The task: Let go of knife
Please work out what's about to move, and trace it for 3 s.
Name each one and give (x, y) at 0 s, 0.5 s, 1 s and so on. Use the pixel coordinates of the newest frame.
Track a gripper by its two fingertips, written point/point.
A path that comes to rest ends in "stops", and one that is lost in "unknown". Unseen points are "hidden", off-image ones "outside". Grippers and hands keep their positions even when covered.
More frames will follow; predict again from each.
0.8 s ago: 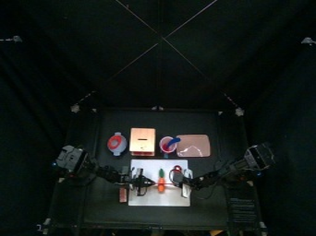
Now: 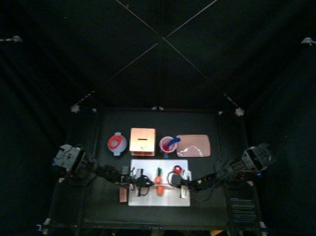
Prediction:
red plastic knife: (169, 186) (172, 178) (178, 177) (187, 188) (195, 193) (194, 183) (190, 183)
left gripper: (155, 185)/(155, 183) (157, 177)/(157, 175) (154, 178)/(155, 172) (154, 178)/(155, 170) stops
right gripper: (171, 187)/(171, 184) (175, 179)/(176, 177) (180, 179)/(181, 177) (189, 190)/(191, 188) (197, 196)/(199, 194) (196, 185)/(199, 182) (194, 180)/(199, 171)

